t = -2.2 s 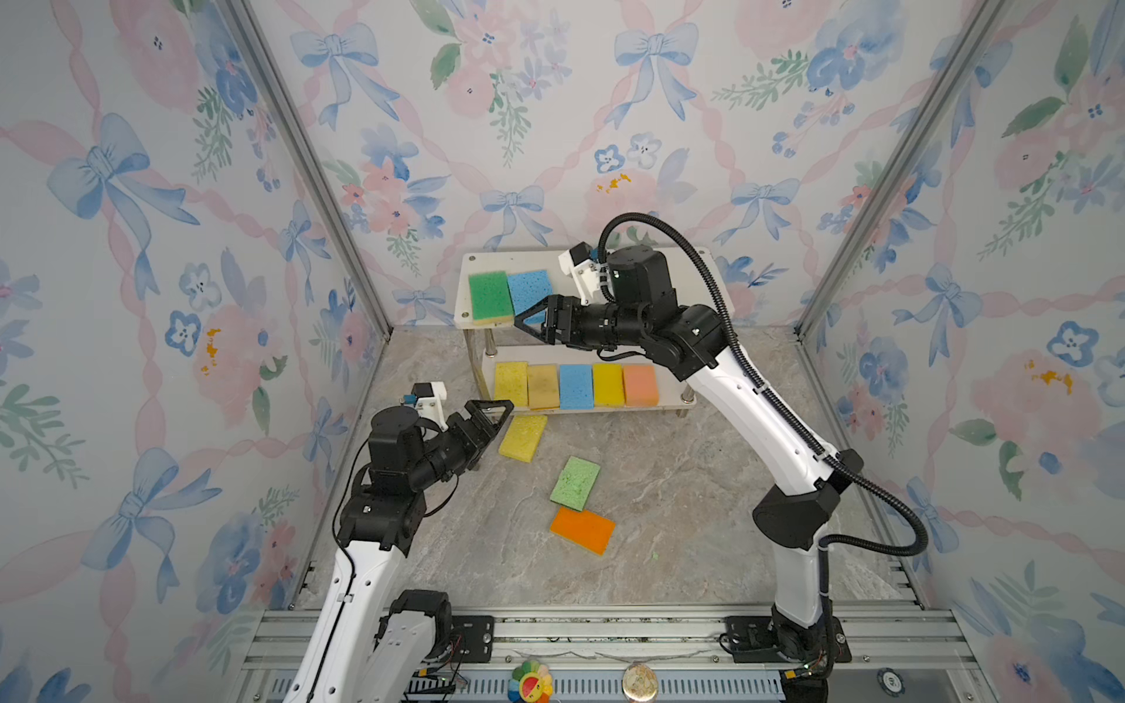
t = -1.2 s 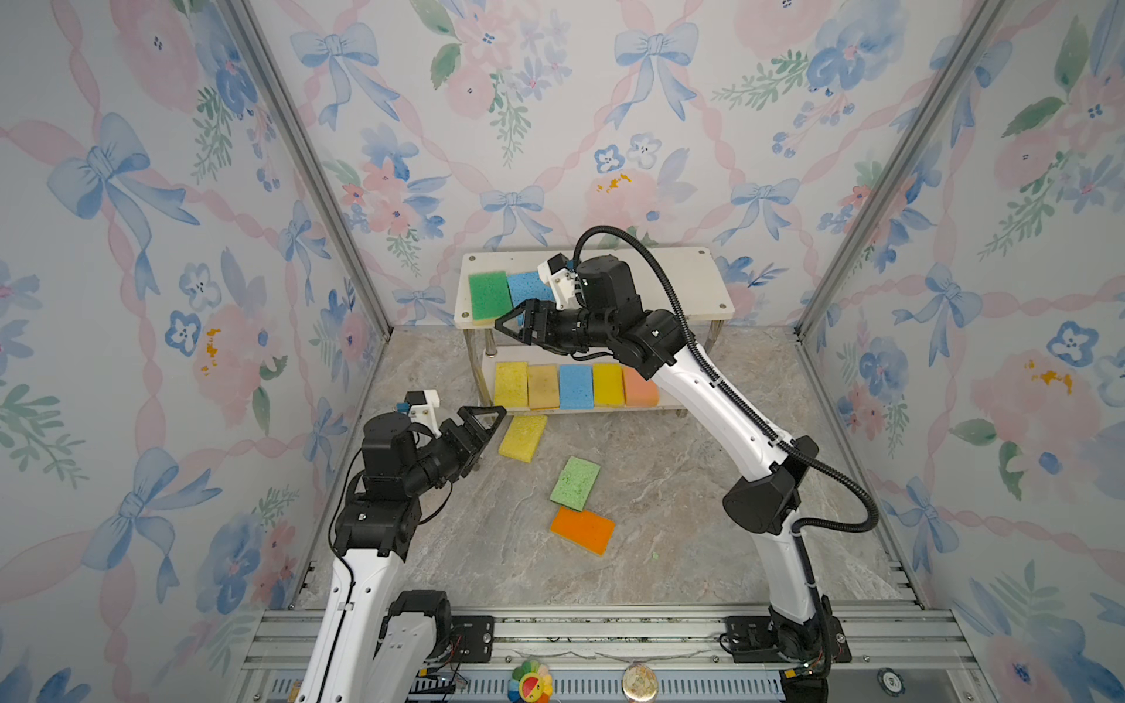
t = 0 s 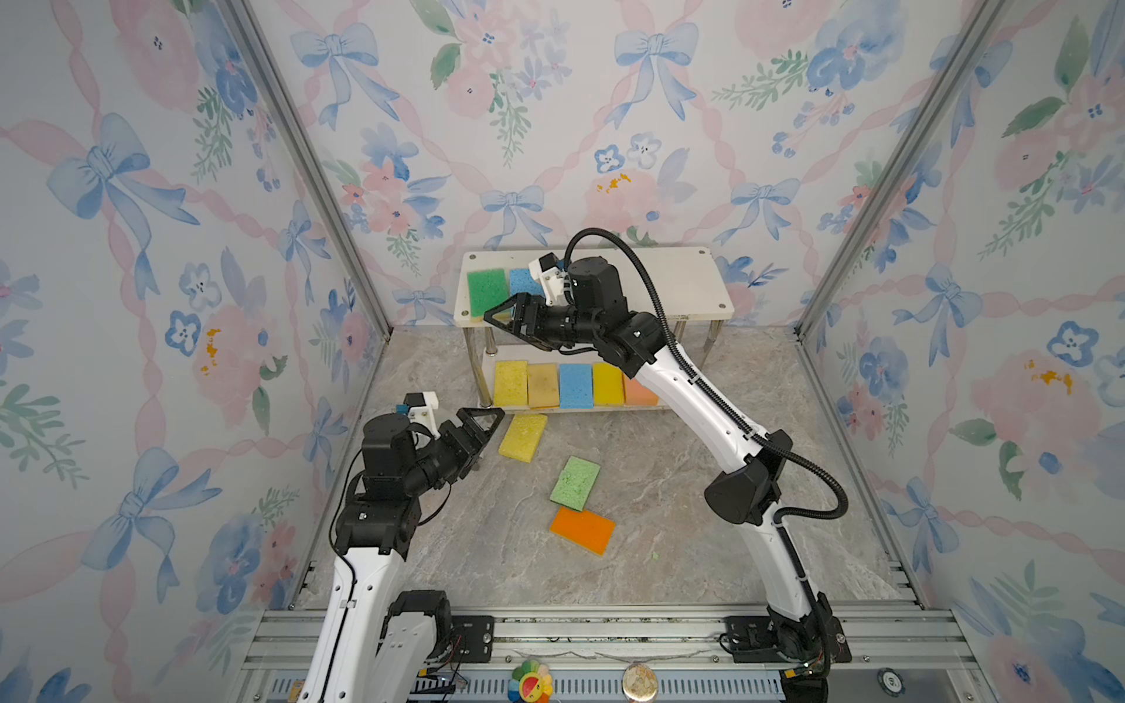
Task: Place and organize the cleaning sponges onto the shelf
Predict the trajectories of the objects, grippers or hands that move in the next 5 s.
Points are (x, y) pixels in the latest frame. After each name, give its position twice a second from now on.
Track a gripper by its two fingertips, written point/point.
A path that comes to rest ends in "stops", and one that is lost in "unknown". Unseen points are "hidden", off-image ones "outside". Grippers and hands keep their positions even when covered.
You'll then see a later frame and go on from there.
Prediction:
light green sponge: (575, 482) (575, 482) (575, 482) (575, 482) (573, 482) (578, 464) (585, 451) stops
robot's left gripper: (487, 438)/(502, 412) (488, 449)/(504, 424) (528, 486)/(559, 469) (530, 491)/(558, 480) (520, 486)/(547, 473) (527, 481)/(552, 467) (558, 448)/(577, 433) (571, 431)/(577, 422) (574, 423)/(574, 423) stops
robot's right gripper: (486, 315)/(507, 326) (510, 361)/(535, 365) (611, 482)/(639, 490) (581, 487)/(602, 499) (577, 487)/(588, 495) (581, 473)/(587, 476) (596, 449)/(602, 450) (596, 448)/(602, 450) (597, 441)/(614, 445) (605, 462)/(624, 467) (596, 463)/(611, 467)

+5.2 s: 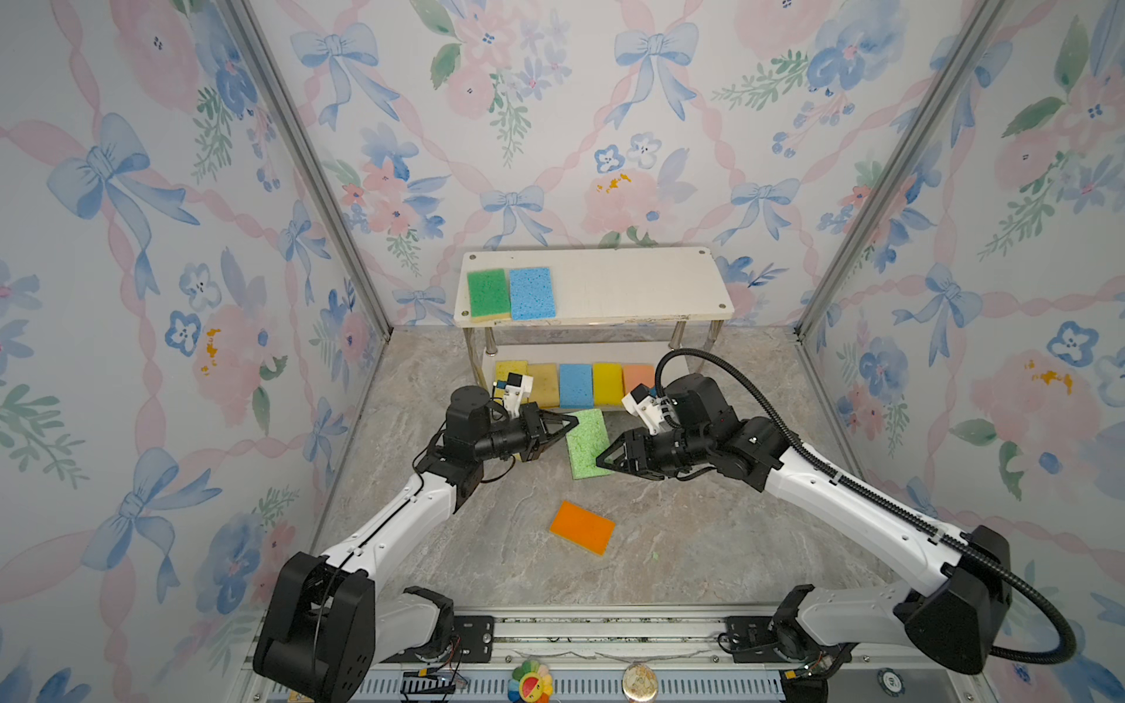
light green sponge: (589, 443) (589, 443) (592, 442) (608, 410) (616, 338) (584, 294) (582, 292) stops
robot's left gripper: (575, 423)/(576, 423) (576, 422)/(576, 422) (576, 422)/(576, 421) (545, 420)/(559, 399) (530, 452)/(547, 428) (532, 461)/(549, 439) (532, 466)/(550, 444) stops
robot's right gripper: (597, 463)/(611, 467) (596, 465)/(609, 468) (603, 465)/(605, 466) (630, 449)/(632, 450) (644, 354)/(647, 354) (600, 317)/(604, 318) (597, 314)/(600, 315) (592, 301)/(596, 302) (582, 295)/(596, 301) (586, 286)/(608, 295) (581, 266)/(608, 281)

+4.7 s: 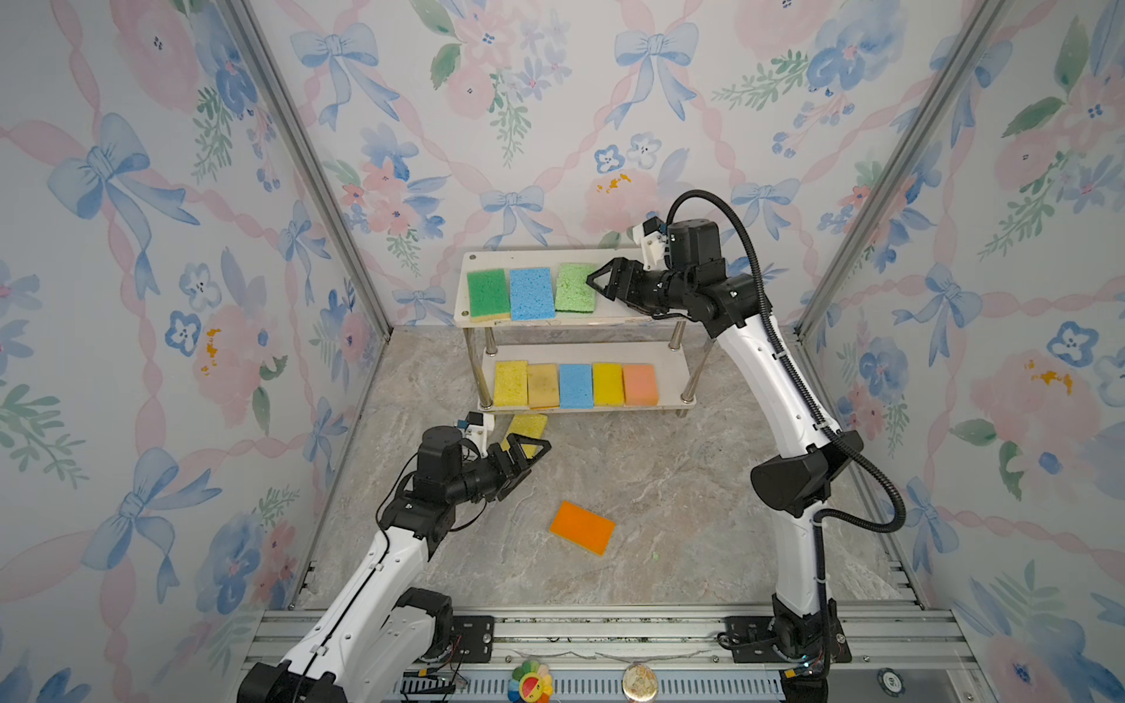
robot's left gripper: (530, 467)/(548, 445) (530, 471)/(548, 447) (529, 476)/(547, 454) (528, 479)/(547, 457) (527, 479)/(546, 456) (523, 469)/(544, 447) (531, 485)/(554, 461) (526, 499)/(547, 475) stops
robot's right gripper: (588, 279)/(614, 291) (576, 260)/(603, 277) (569, 254)/(593, 272) (564, 254)/(587, 272) (574, 252)/(597, 271) (652, 330)/(680, 333) (627, 533)/(658, 518) (583, 533)/(605, 515) (586, 532)/(603, 517) (591, 525)/(608, 511) (594, 525)/(606, 515)

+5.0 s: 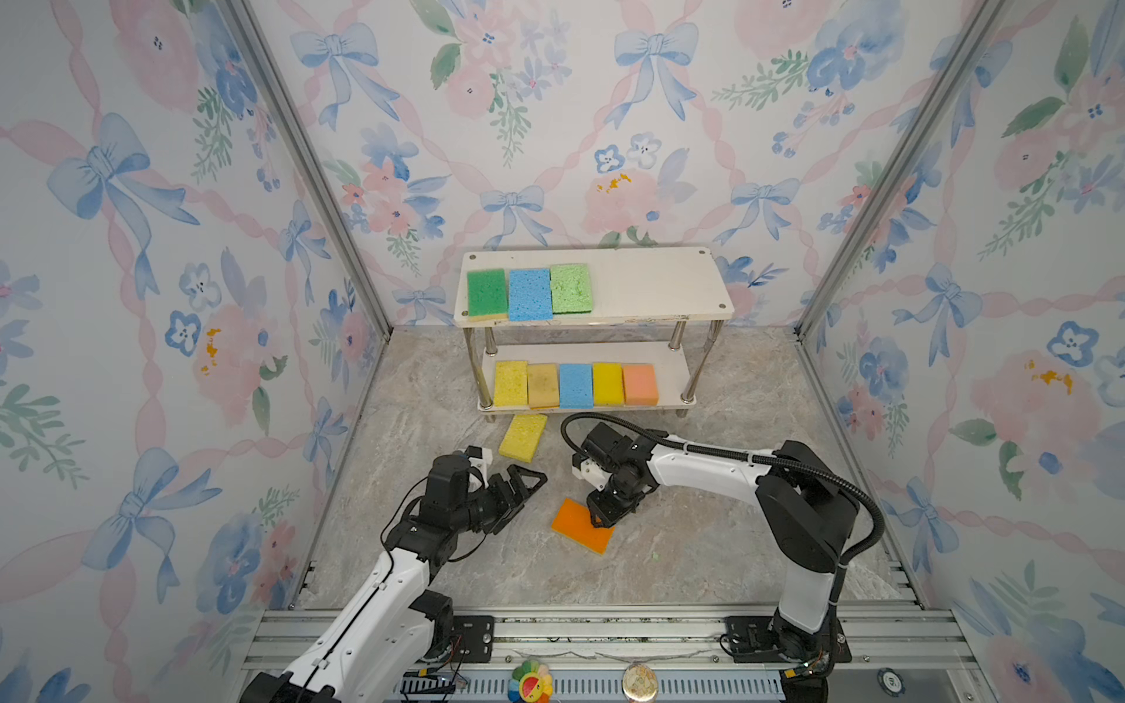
orange sponge: (584, 525) (590, 512) (599, 476) (603, 450) (603, 442) (602, 437) (600, 433) (598, 432) (596, 430) (599, 428) (610, 390)
robot's left gripper: (523, 501)/(544, 476) (523, 501)/(544, 476) (542, 462)/(563, 441) (583, 432)/(600, 419) (579, 434)/(602, 417) (598, 420)/(601, 417) (602, 416)/(602, 416) (598, 415)/(599, 414) (595, 412)/(595, 412) (595, 410)/(595, 410) (555, 405)/(566, 385)
robot's right gripper: (594, 525)/(606, 515) (600, 521)/(601, 520) (621, 475)/(622, 475) (618, 455)/(618, 455) (625, 450)/(626, 450) (616, 446)/(616, 446) (618, 450)/(632, 456) (613, 458)/(621, 462) (606, 456)/(617, 461) (611, 454)/(614, 456) (640, 420)/(642, 421)

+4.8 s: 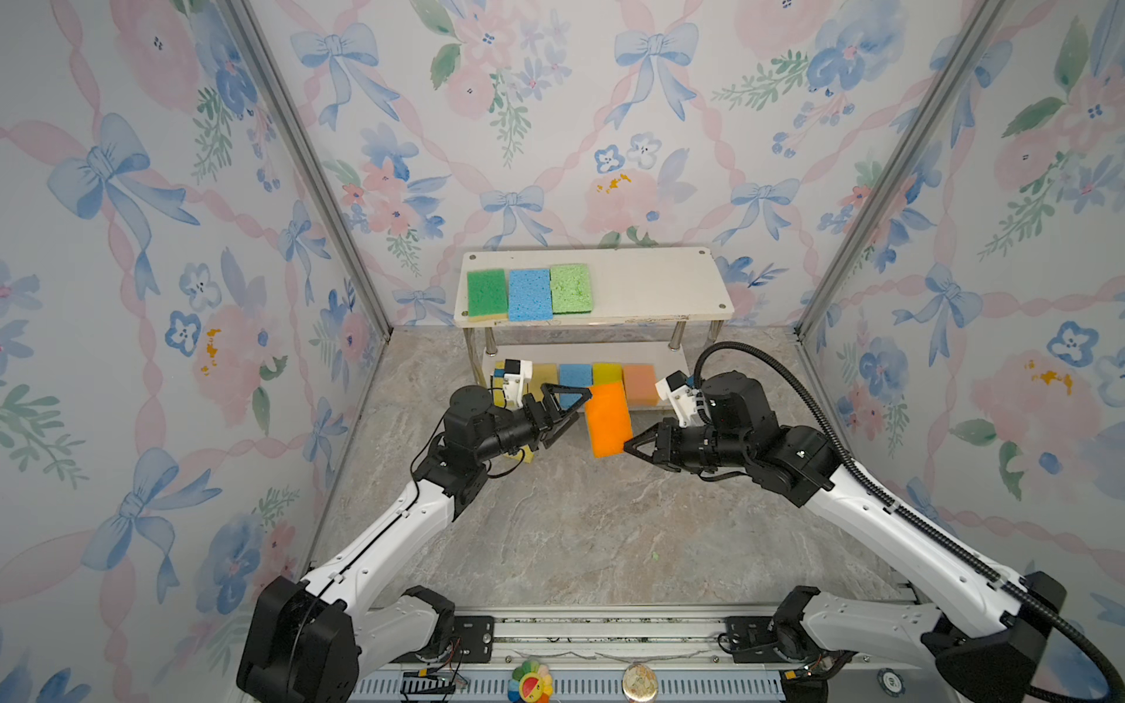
orange sponge: (608, 418) (613, 347) (617, 286) (607, 283) stops
robot's left gripper: (577, 414)/(589, 393) (547, 420)/(561, 401) (539, 438)/(554, 418) (528, 438)/(544, 417) stops
robot's right gripper: (625, 448)/(627, 448) (661, 352)/(663, 353) (633, 314)/(636, 315) (622, 306)/(627, 309) (619, 301)/(632, 308) (630, 291)/(649, 301) (619, 291)/(635, 299) (622, 295)/(628, 298) (634, 297)/(636, 298) (619, 289)/(630, 296) (611, 290)/(627, 300)

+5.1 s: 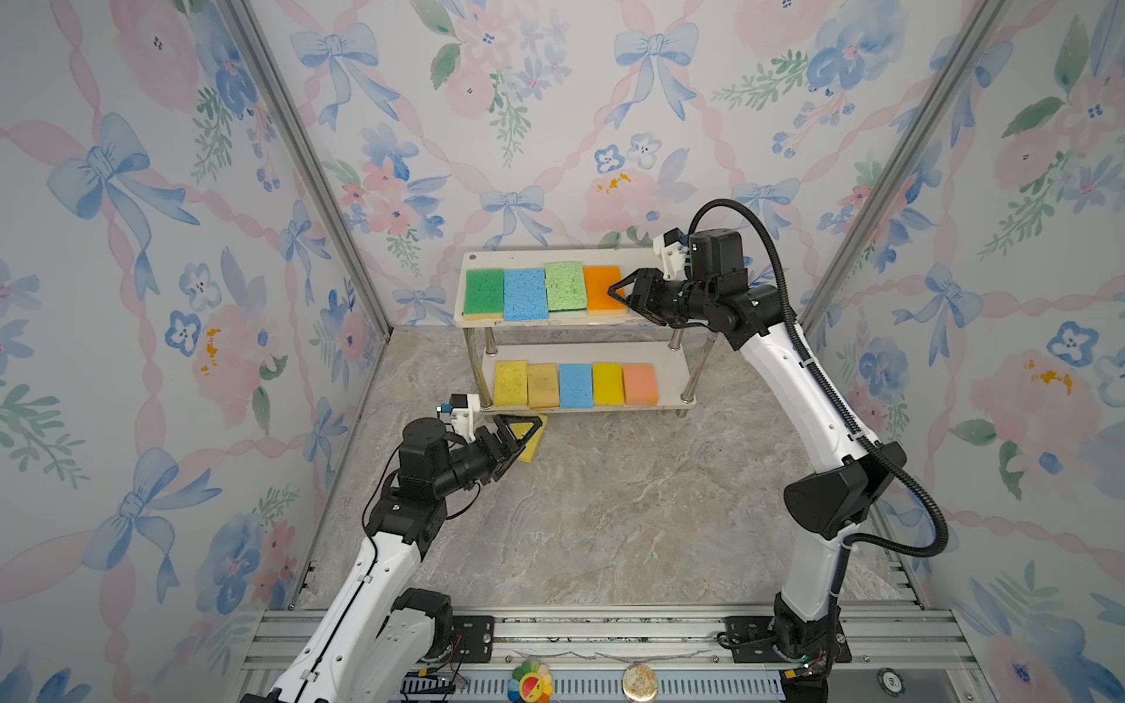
yellow sponge: (522, 438) (522, 438) (522, 438) (522, 438) (522, 438) (523, 436) (527, 446) (557, 468) (578, 497) stops
robot's left gripper: (524, 444)/(539, 421) (516, 450)/(535, 427) (500, 468)/(521, 439) (505, 469)/(520, 443) (507, 467)/(518, 447) (512, 455)/(516, 448) (515, 461)/(515, 461) (546, 495)/(546, 495) (559, 523)/(569, 506) (541, 489)/(557, 464) (550, 484)/(571, 467)
robot's right gripper: (609, 290)/(624, 300) (625, 290)/(645, 301) (718, 357)/(737, 370) (713, 414)/(732, 428) (686, 443)/(707, 456) (684, 444)/(706, 456) (678, 446)/(701, 458) (658, 454)/(682, 463) (637, 468)/(662, 476) (609, 496)/(635, 504) (598, 503)/(625, 515)

